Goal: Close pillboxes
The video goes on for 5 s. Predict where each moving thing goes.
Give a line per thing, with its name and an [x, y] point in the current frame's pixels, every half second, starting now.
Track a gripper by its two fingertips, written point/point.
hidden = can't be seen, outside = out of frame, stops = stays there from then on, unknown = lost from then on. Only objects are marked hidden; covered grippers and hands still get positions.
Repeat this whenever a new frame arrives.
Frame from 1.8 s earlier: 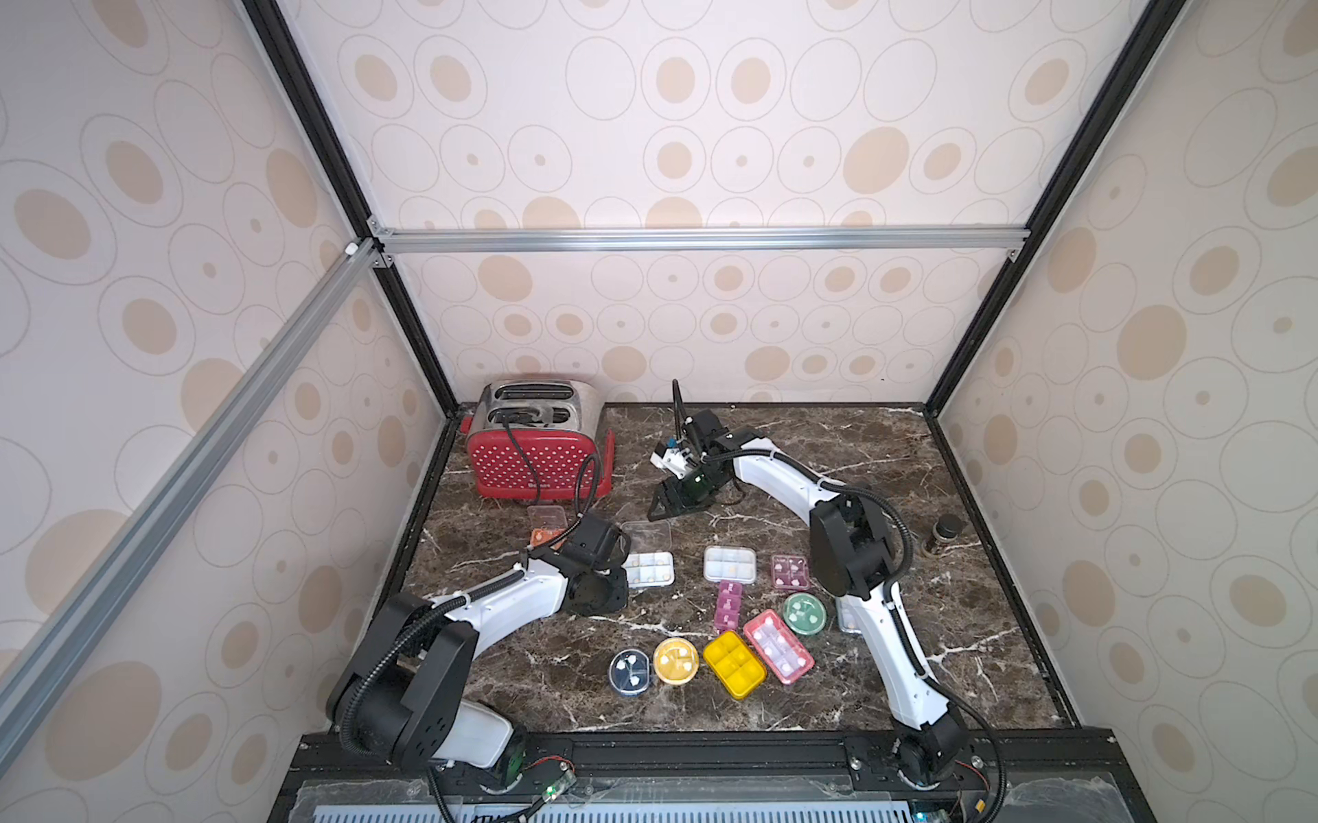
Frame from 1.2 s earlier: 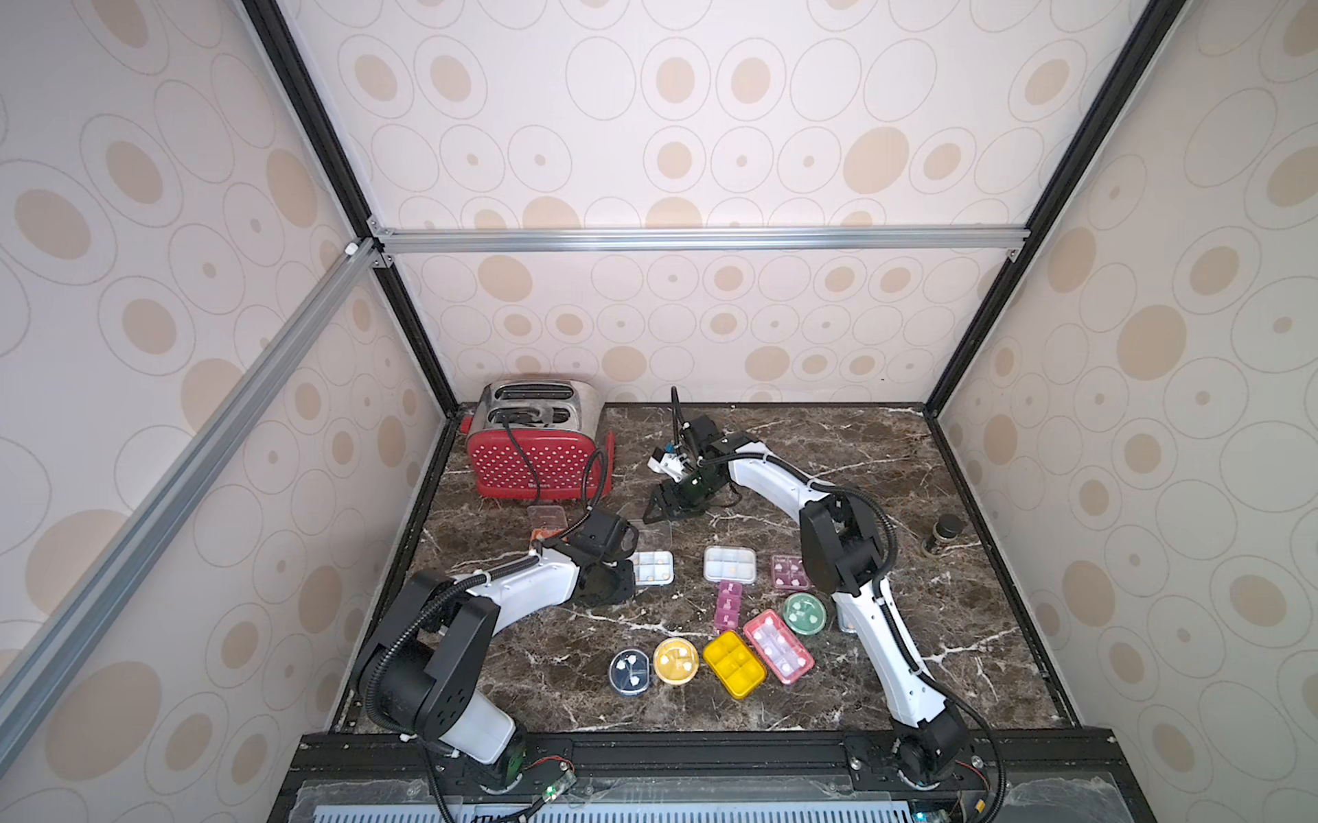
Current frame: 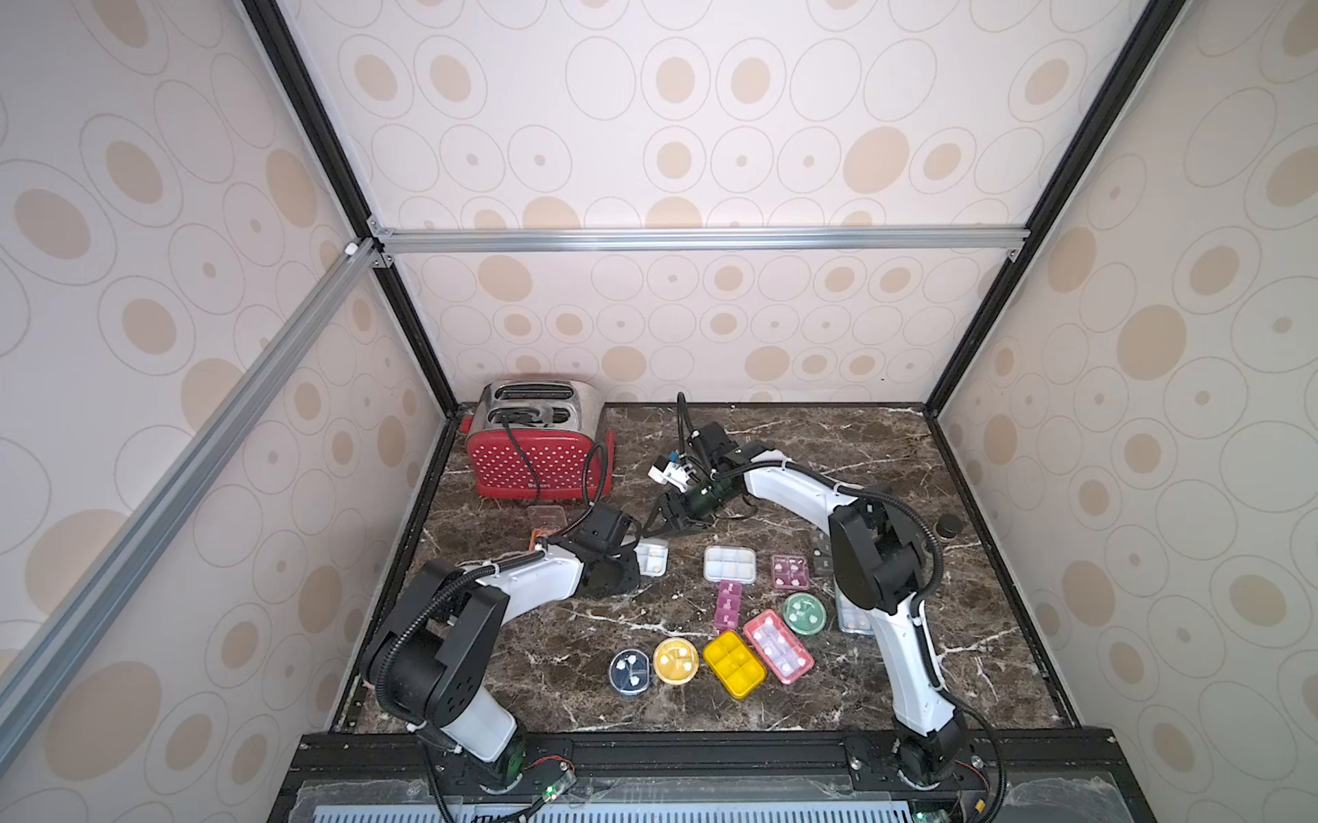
white rectangular pillbox: [645, 556] [643, 558] [643, 558] [643, 559] [643, 560] [650, 561] [663, 564] stops
orange square pillbox: [548, 537] [548, 537] [548, 537] hidden [548, 537] hidden hidden hidden hidden [552, 541] [575, 541]
left gripper: [636, 560]/[640, 578] [622, 553]/[632, 574] [626, 546]/[632, 567] [631, 541]/[635, 559] [634, 539]/[638, 556] [617, 535]/[623, 552] [588, 528]/[597, 546] [562, 523]/[574, 542] [552, 526]/[561, 545] [548, 529]/[554, 548] [572, 531]/[576, 551]
right gripper: [643, 531]/[653, 535] [653, 541]/[663, 545] [653, 551]/[663, 554] [652, 557]/[662, 559] [650, 558]/[660, 560] [654, 550]/[665, 552] [664, 537]/[676, 540] [675, 527]/[687, 531] [691, 530]/[703, 535] [704, 533]/[716, 537] [703, 533]/[716, 537]

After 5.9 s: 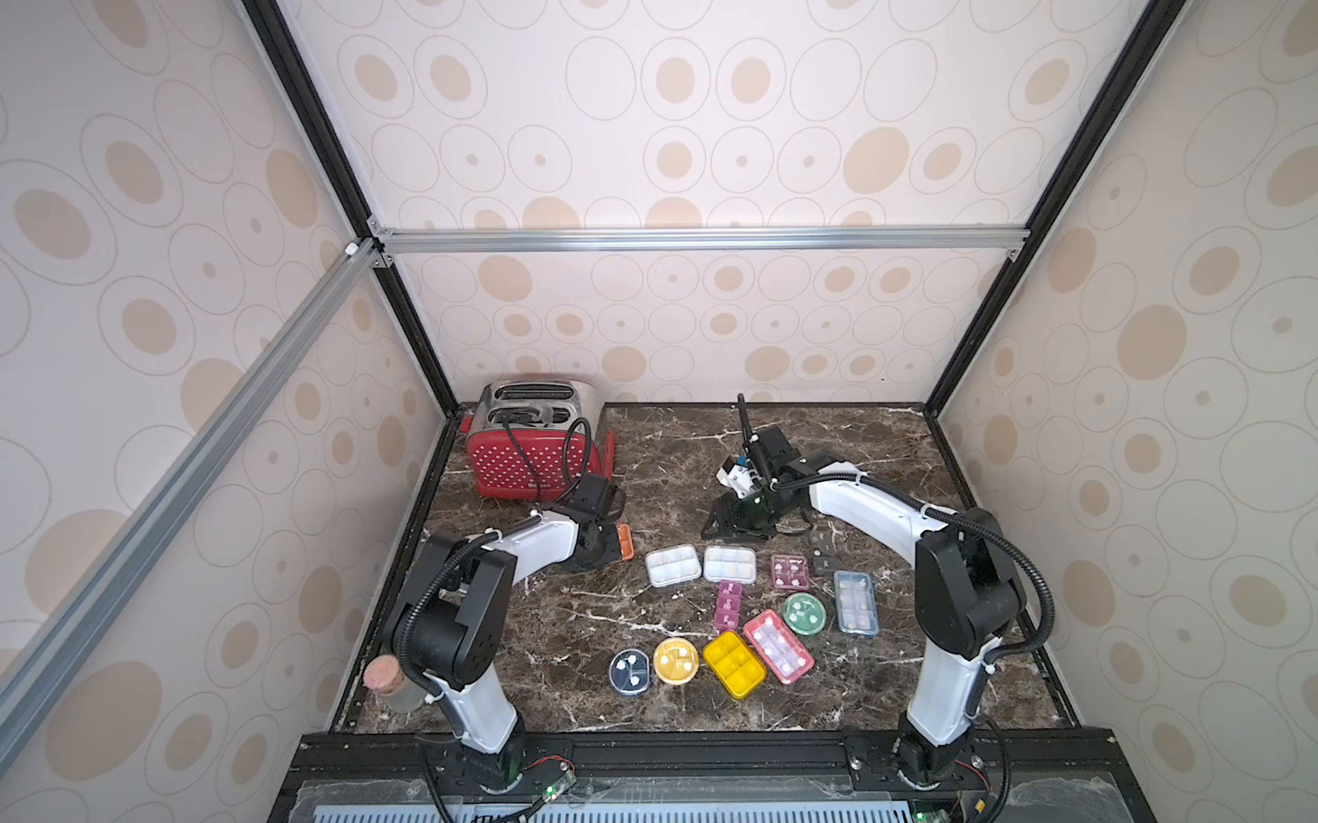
left gripper: [614, 535]/[616, 556] [620, 533]/[622, 553] [607, 541]/[612, 564] [605, 568]/[612, 586] [616, 560]/[620, 578] stops
right gripper: [702, 533]/[715, 537] [690, 529]/[702, 533] [659, 510]/[671, 514] [618, 488]/[630, 492] [620, 494]/[632, 498] [618, 498]/[630, 502] [615, 503]/[628, 507] [615, 510]/[627, 513] [619, 527]/[630, 529] [623, 540]/[634, 542] [628, 546]/[638, 547]

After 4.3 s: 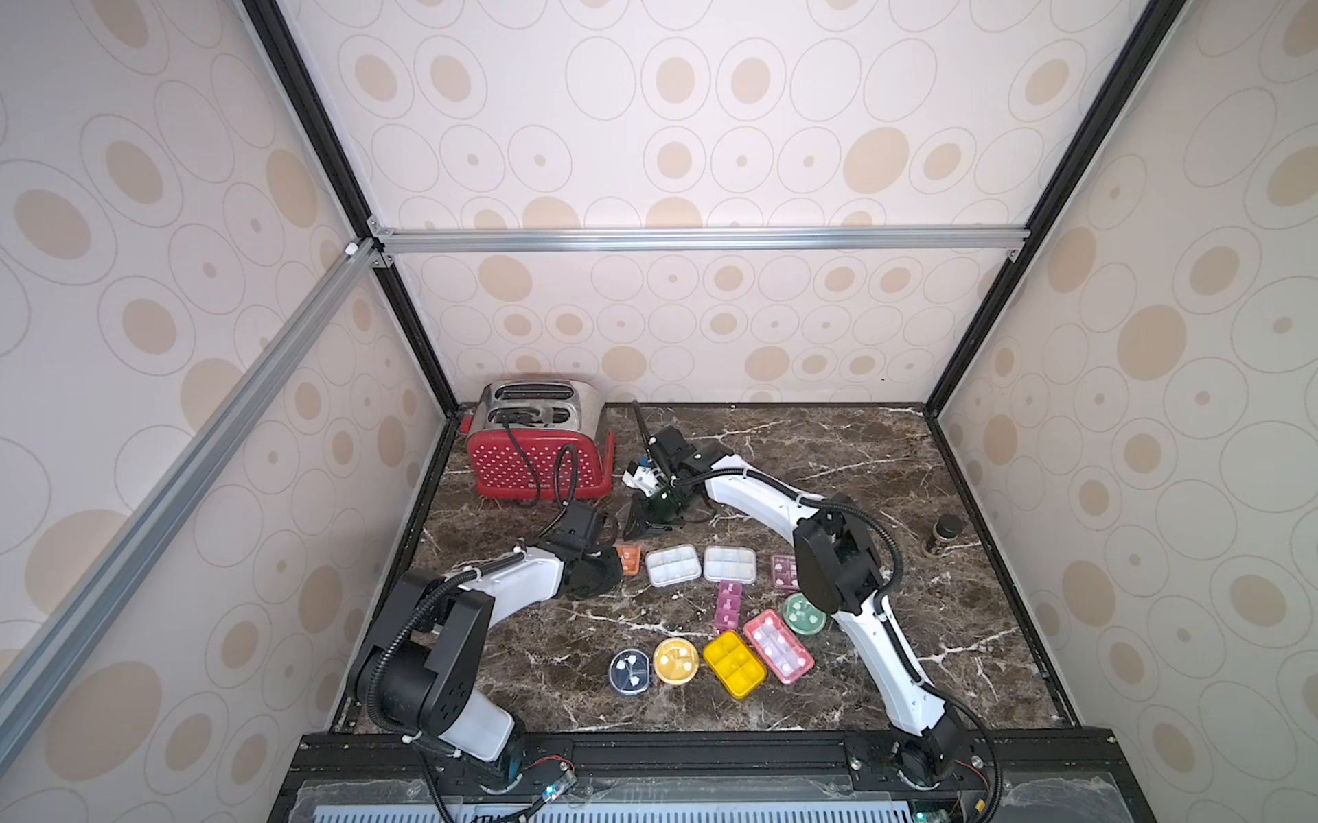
left gripper: [616, 558]/[620, 576] [608, 561]/[616, 580] [618, 549]/[623, 570] [612, 537]/[622, 556] [600, 520]/[618, 537] [587, 503]/[614, 518] [550, 501]/[595, 511] [507, 502]/[573, 506] [492, 516]/[562, 518] [457, 525]/[535, 518] [459, 525]/[537, 518]
right gripper: [622, 537]/[632, 539] [626, 544]/[636, 546] [631, 547]/[642, 547] [656, 539]/[665, 546] [695, 526]/[704, 544] [734, 513]/[742, 542] [780, 517]/[782, 547] [828, 525]/[822, 553] stops

